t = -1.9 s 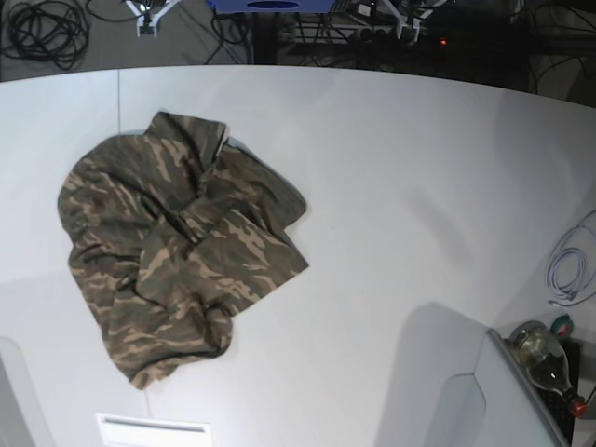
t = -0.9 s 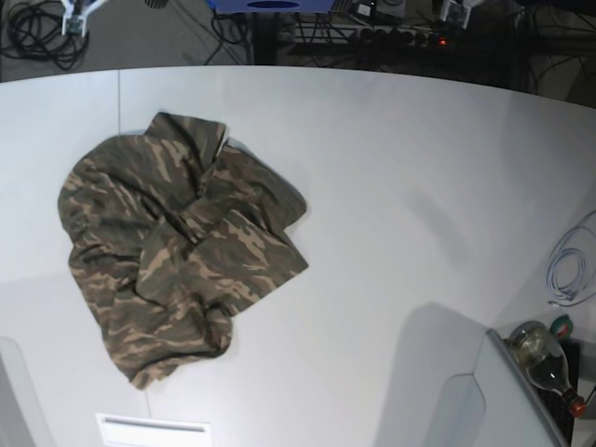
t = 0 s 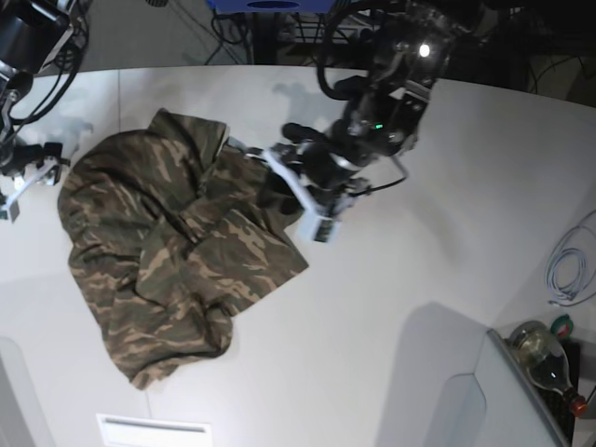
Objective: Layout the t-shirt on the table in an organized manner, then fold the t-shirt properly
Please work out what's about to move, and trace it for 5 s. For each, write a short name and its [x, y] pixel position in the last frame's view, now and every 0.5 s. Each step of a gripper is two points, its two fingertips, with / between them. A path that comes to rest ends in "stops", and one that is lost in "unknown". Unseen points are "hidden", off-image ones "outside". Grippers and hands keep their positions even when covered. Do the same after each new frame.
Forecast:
camouflage t-shirt: [174, 240] [174, 240] [196, 223] [202, 217] [202, 216] [202, 216] [231, 229] [272, 261] [284, 261] [304, 255] [314, 251]
robot's left gripper: [272, 205]/[255, 200] [268, 205]/[268, 205] [393, 242]/[392, 242] [234, 181]/[234, 181] [188, 173]/[188, 172] [216, 232]/[167, 211] [238, 249]/[235, 248] [282, 349]/[260, 341] [283, 271]/[253, 260] [345, 189]/[344, 189] [375, 212]/[374, 212]
robot's right gripper: [55, 185]/[26, 180] [83, 199]/[55, 195] [60, 184]/[58, 185] [75, 177]/[74, 177] [77, 178]/[75, 178] [78, 176]/[77, 177] [122, 154]/[121, 154] [262, 135]/[257, 142] [152, 209]/[114, 230] [130, 288]/[97, 289] [171, 276]/[134, 291]

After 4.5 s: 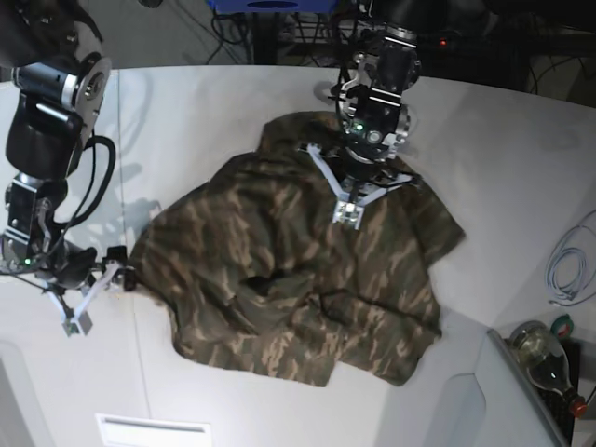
camouflage t-shirt: [304, 255] [314, 251] [325, 248] [335, 244] [339, 245] [344, 245] [347, 243] [333, 245] [299, 246] [286, 245] [286, 245]
robot's left gripper: [345, 189]/[344, 189] [375, 212]/[374, 212] [372, 181]/[371, 181] [396, 184]/[395, 184] [396, 184]/[396, 184] [423, 182]/[423, 182] [424, 190]/[423, 190] [448, 178]/[448, 178] [441, 217]/[441, 217] [457, 202]/[424, 210] [455, 221]/[429, 231]
robot's right gripper: [130, 288]/[97, 289] [171, 276]/[134, 291] [179, 264]/[178, 264] [165, 269]/[151, 276] [164, 265]/[163, 266] [132, 290]/[128, 291] [156, 270]/[119, 278] [133, 272]/[132, 272] [82, 317]/[81, 317] [82, 310]/[80, 311] [84, 303]/[82, 303]

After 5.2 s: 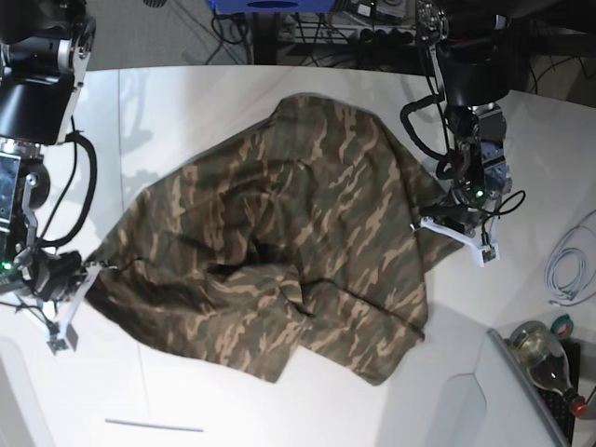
camouflage t-shirt: [286, 245] [281, 272] [276, 295] [268, 300] [268, 300] [268, 295] [270, 287] [275, 279] [279, 266] [255, 260] [284, 257]
robot's left gripper: [449, 223]/[448, 223] [545, 255]/[543, 256] [512, 337]/[511, 338] [493, 340]/[492, 341] [505, 337]/[504, 338] [507, 336]/[506, 336] [510, 309]/[509, 309] [512, 231]/[511, 231] [520, 233]/[519, 233] [496, 233]/[495, 233] [464, 207]/[463, 207]
robot's right gripper: [84, 295]/[82, 295] [65, 290]/[64, 291] [126, 378]/[98, 382] [195, 247]/[156, 270] [302, 179]/[264, 210] [312, 193]/[285, 214] [198, 208]/[196, 211] [282, 192]/[249, 224] [169, 260]/[134, 255] [87, 244]/[86, 244] [246, 289]/[216, 294]

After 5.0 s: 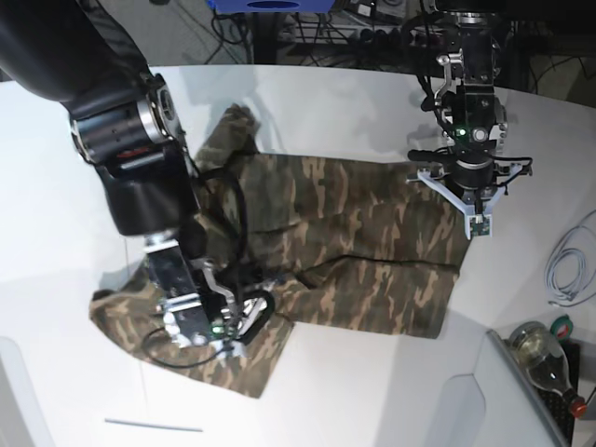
camouflage t-shirt: [284, 257] [282, 256] [282, 256] [278, 255] [260, 250] [282, 256] [284, 259] [284, 259] [270, 253] [259, 240] [253, 223]
robot's left gripper: [464, 207]/[463, 207] [485, 203]/[484, 203] [487, 201]/[485, 202] [489, 202]/[488, 203] [493, 232]/[492, 232] [494, 231]/[493, 231] [509, 224]/[508, 224] [502, 201]/[501, 201] [500, 201]/[499, 201] [446, 173]/[445, 173] [446, 157]/[445, 157]
robot's right gripper: [246, 289]/[216, 294] [166, 260]/[133, 257] [177, 278]/[142, 277] [151, 259]/[148, 259] [66, 263]/[64, 263] [160, 361]/[156, 360] [141, 294]/[109, 290] [199, 202]/[170, 201] [168, 186]/[166, 186] [106, 141]/[104, 141] [89, 159]/[60, 150]

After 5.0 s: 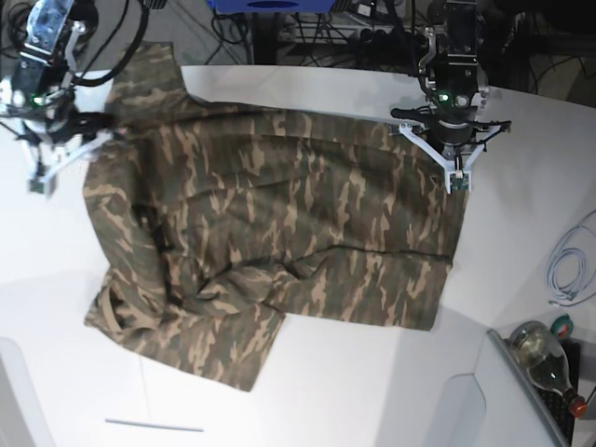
camouflage t-shirt: [253, 223] [253, 222] [253, 222] [251, 227] [239, 256] [227, 284] [201, 416] [233, 318] [233, 284] [233, 277] [228, 270]
robot's left gripper: [446, 157]/[445, 157] [445, 157]/[444, 157] [443, 157]/[441, 157] [446, 163]/[445, 163] [436, 200]/[435, 200] [380, 342]/[379, 342] outside [448, 276]/[447, 276] [427, 212]/[426, 212] [427, 170]/[424, 170] [448, 188]/[443, 188]
robot's right gripper: [89, 159]/[60, 150] [112, 134]/[86, 130] [100, 128]/[73, 125] [131, 128]/[107, 125] [71, 158]/[70, 158] [87, 319]/[86, 319] outside [84, 236]/[83, 237] [95, 181]/[94, 181] [86, 182]/[56, 183] [73, 237]/[46, 235]

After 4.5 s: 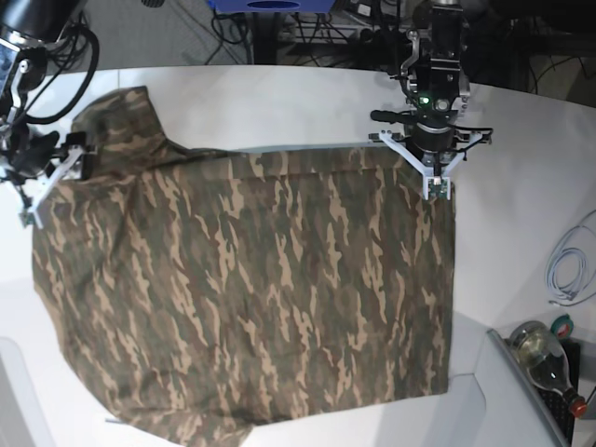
camouflage t-shirt: [233, 277] [228, 270] [224, 263] [220, 255] [218, 254] [219, 253] [221, 253] [223, 252] [224, 250] stops
robot's left gripper: [427, 170]/[424, 170] [448, 188]/[443, 188] [429, 245]/[429, 245] [408, 289]/[408, 289] [450, 290]/[450, 290] [523, 164]/[494, 182] [482, 197]/[453, 209] [460, 214]/[434, 224] [450, 198]/[448, 198] [458, 184]/[457, 184] [456, 185]/[455, 186]
robot's right gripper: [86, 182]/[56, 183] [73, 237]/[46, 235] [73, 210]/[72, 210] [87, 158]/[86, 158] [61, 184]/[60, 184] [60, 186]/[59, 186] [61, 186]/[60, 186] [61, 186]/[60, 186] [54, 188]/[52, 188] [70, 118]/[36, 112] [99, 84]/[64, 82]

